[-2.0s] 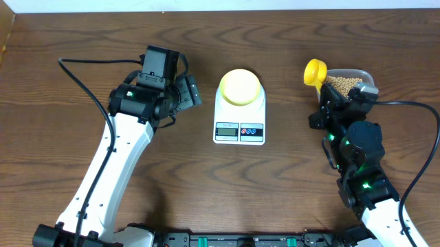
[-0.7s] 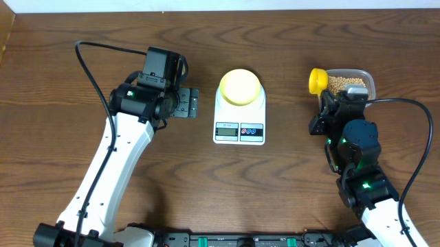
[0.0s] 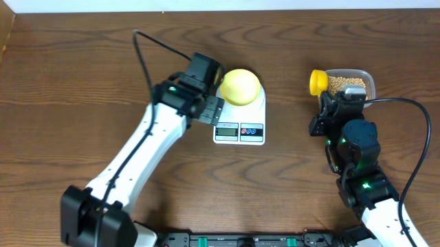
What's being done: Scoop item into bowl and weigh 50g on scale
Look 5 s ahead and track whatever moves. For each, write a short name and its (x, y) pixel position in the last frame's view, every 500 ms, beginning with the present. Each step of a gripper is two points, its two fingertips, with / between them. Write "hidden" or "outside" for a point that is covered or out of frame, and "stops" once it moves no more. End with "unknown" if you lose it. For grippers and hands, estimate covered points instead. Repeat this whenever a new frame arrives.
robot's left gripper: (183, 99)/(213, 109) (198, 107)/(226, 118) (208, 112)/(235, 122) (208, 117)/(235, 125) (217, 121)/(244, 130) (218, 123)/(244, 133) (218, 125)/(244, 135) (220, 123)/(246, 133) stops

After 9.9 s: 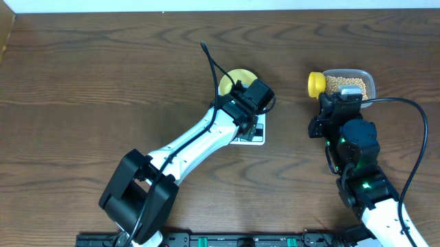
yellow measuring scoop: (317, 88) (317, 88) (317, 88) (317, 89) (317, 97) (318, 98) (318, 93) (319, 89) (321, 89) (334, 89) (346, 87)
robot's left gripper: (215, 116)/(242, 126) (219, 118)/(247, 130) (201, 104)/(229, 117) (200, 104)/(227, 118) (198, 103)/(225, 117) (199, 100)/(226, 114) (201, 100)/(225, 120) (184, 107)/(207, 128) stops
robot's right gripper: (322, 95)/(322, 95) (322, 95)/(322, 95) (322, 95)/(322, 95) (322, 96)/(322, 96) (320, 104)/(320, 104) (320, 106)/(320, 106) (320, 100)/(320, 100) (321, 95)/(321, 95) (322, 95)/(322, 95) (339, 99)/(339, 99) (357, 81)/(357, 81)

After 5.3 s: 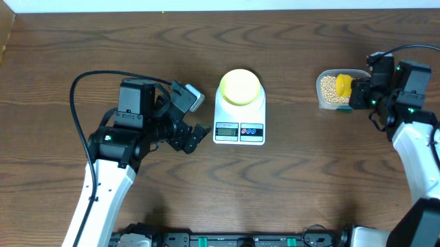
robot's right gripper: (353, 83)/(353, 83) (357, 82)/(357, 82) (356, 86)/(356, 86) (348, 93)/(348, 93) (343, 97)/(343, 97) (346, 98)/(346, 98) (341, 101)/(341, 101) stops

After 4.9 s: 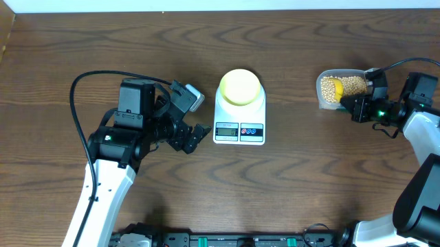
yellow measuring scoop: (338, 91) (338, 91) (336, 90) (336, 90) (336, 91) (339, 92) (349, 92) (356, 92) stops
robot's right gripper: (342, 100)/(342, 100) (342, 100)/(342, 100) (342, 99)/(342, 99) (341, 99)/(341, 99) (339, 102)/(339, 102) (352, 102)/(352, 102) (365, 103)/(365, 103) (371, 102)/(371, 102) stops

